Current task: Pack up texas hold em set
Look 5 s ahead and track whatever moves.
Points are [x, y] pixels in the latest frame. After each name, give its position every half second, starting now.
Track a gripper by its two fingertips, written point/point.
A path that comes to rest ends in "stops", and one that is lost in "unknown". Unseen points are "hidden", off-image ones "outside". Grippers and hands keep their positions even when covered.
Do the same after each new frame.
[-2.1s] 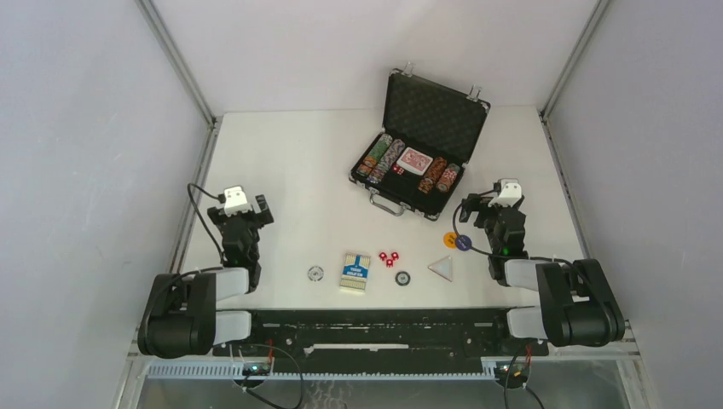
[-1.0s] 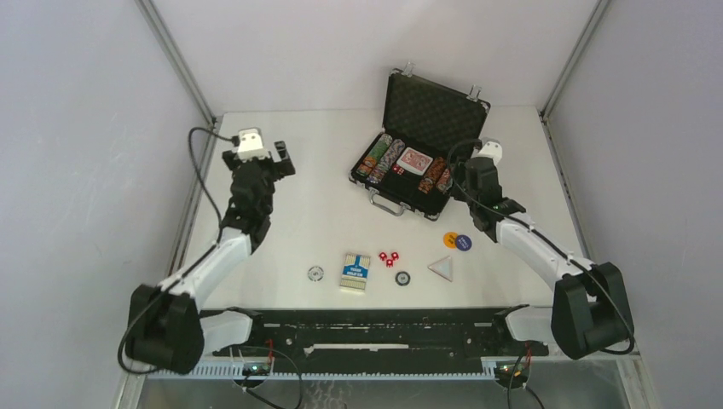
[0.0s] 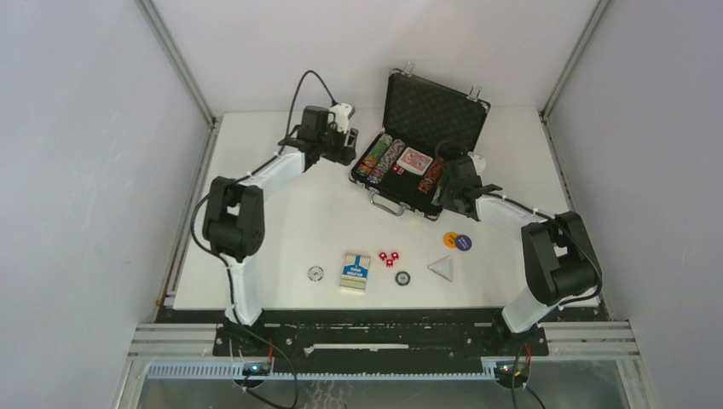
black poker set case: [419, 146] [419, 146] [419, 146] [419, 146] [413, 150] [404, 157] stops
robot's left gripper: [339, 149]/[356, 156] [349, 157]/[356, 160] [349, 168]/[357, 171] [353, 171]/[353, 171] [351, 184]/[351, 184] [340, 201]/[340, 201] [318, 200]/[344, 200] [312, 208]/[341, 209] [311, 219]/[340, 221] stops
robot's right gripper: [437, 199]/[454, 205] [435, 201]/[450, 206] [433, 201]/[450, 206] [434, 204]/[450, 209] [435, 201]/[452, 206] [437, 204]/[454, 209] [436, 209]/[449, 212] [394, 248]/[420, 243] [393, 279]/[419, 272] [394, 279]/[412, 276] [397, 277]/[410, 275]

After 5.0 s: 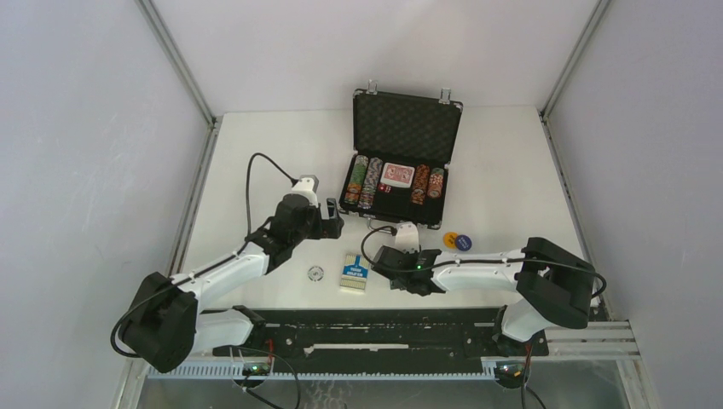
dark green poker chip: hidden hidden hidden hidden hidden hidden hidden [370, 232] [350, 209] [344, 207] [344, 199]
robot's left gripper: [314, 220]/[342, 221] [325, 226]/[351, 227] [360, 236]/[377, 241] [375, 242]/[388, 244] [381, 249]/[390, 250] [389, 254]/[390, 254] [390, 253]/[390, 253] [368, 224]/[368, 224] [352, 197]/[352, 197] stops
robot's right gripper: [397, 277]/[410, 275] [401, 270]/[414, 268] [399, 257]/[411, 252] [387, 260]/[398, 253] [384, 261]/[395, 253] [384, 262]/[395, 255] [381, 262]/[398, 250] [395, 230]/[408, 223] [394, 231]/[406, 224] [402, 226]/[414, 220] [404, 226]/[417, 220]

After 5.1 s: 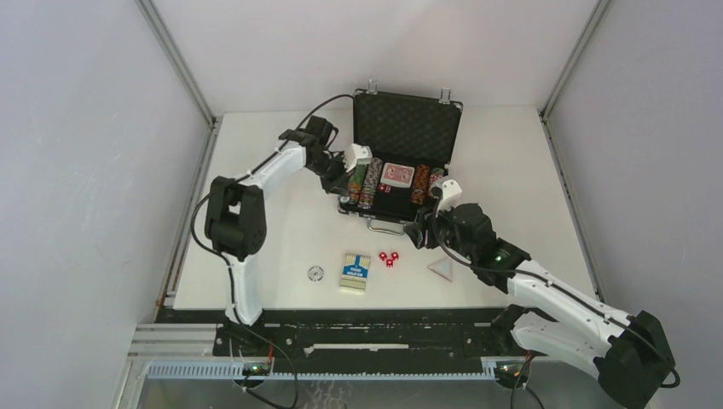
robot's left gripper: [348, 195]/[348, 195] [351, 192]/[351, 192] [351, 193]/[351, 193] [351, 198]/[351, 198] [351, 198]/[351, 198] [353, 195]/[353, 195] [352, 194]/[352, 194] [358, 194]/[358, 194] [358, 192]/[358, 194] [351, 161]/[355, 167] [283, 175]/[315, 173]
robot's right gripper: [405, 227]/[419, 220] [409, 228]/[423, 221] [409, 228]/[423, 221] [409, 230]/[424, 223] [410, 230]/[424, 223] [411, 230]/[425, 224] [411, 230]/[426, 224] [411, 231]/[426, 225] [412, 232]/[426, 225] [402, 240]/[411, 235] [358, 227]/[361, 225]

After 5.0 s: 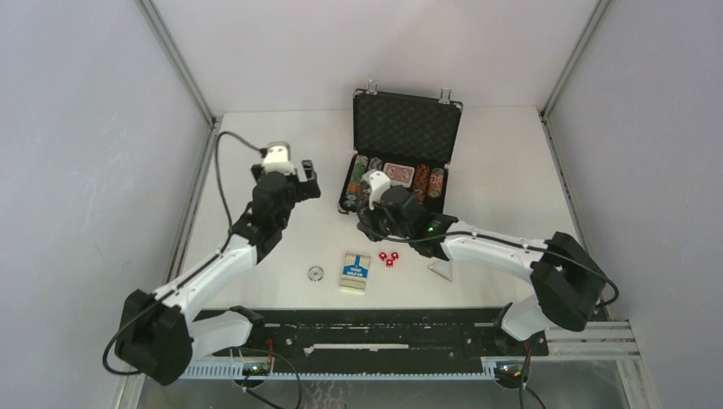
robot's left gripper: [281, 176]/[313, 173] [260, 213]/[287, 197] [264, 214]/[291, 199] [268, 215]/[295, 200] [269, 216]/[296, 202] [269, 216]/[296, 202] [272, 217]/[298, 203] [273, 218]/[300, 204] [274, 216]/[301, 203] [266, 223]/[290, 205] [267, 236]/[288, 216]
robot's right gripper: [357, 227]/[360, 225] [341, 224]/[341, 224] [346, 200]/[346, 200] [351, 206]/[351, 206] [351, 206]/[351, 206] [350, 199]/[350, 199] [355, 199]/[355, 199] [354, 197]/[354, 196] [344, 193]/[347, 192] [327, 262]/[346, 242] [311, 281]/[330, 259]

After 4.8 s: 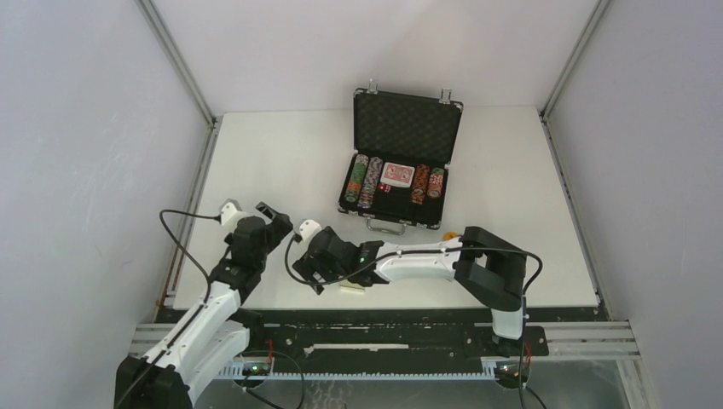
robot's left gripper: [264, 236]/[285, 216] [270, 239]/[290, 219] [272, 240]/[292, 220] [273, 240]/[293, 220] [297, 230]/[313, 218] [337, 225]/[343, 221] [343, 232]/[348, 229] [348, 233]/[352, 231] [352, 233]/[352, 233] [354, 235]/[354, 235] [359, 235]/[359, 235]
robot's right gripper: [310, 278]/[329, 255] [310, 287]/[327, 265] [310, 283]/[322, 268] [311, 277]/[320, 268] [339, 256]/[348, 247] [346, 243]/[354, 234] [348, 237]/[356, 228] [349, 238]/[358, 229] [350, 237]/[358, 228] [349, 231]/[364, 217] [359, 237]/[368, 223]

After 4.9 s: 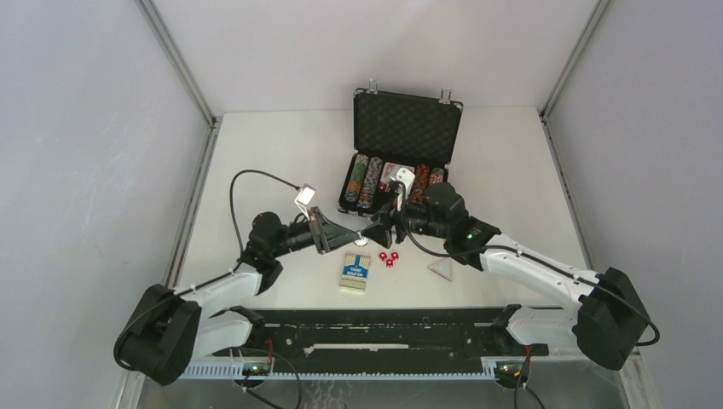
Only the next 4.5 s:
white poker chip: [361, 240] [363, 241] [363, 241] [363, 242] [364, 243] [365, 225] [366, 206] stops
robot's left gripper: [359, 235]/[359, 235] [361, 241]/[361, 241] [360, 240]/[360, 240] [361, 241]/[361, 241] [360, 240]/[360, 240] [342, 225]/[348, 227] [326, 230]/[334, 230] stops
robot's right gripper: [360, 232]/[370, 219] [358, 244]/[362, 234] [359, 242]/[360, 238] [365, 240]/[368, 233] [368, 237]/[368, 237] [367, 229]/[367, 229] [365, 197]/[365, 197] [369, 190]/[369, 190] [367, 200]/[367, 200] [368, 200]/[368, 200]

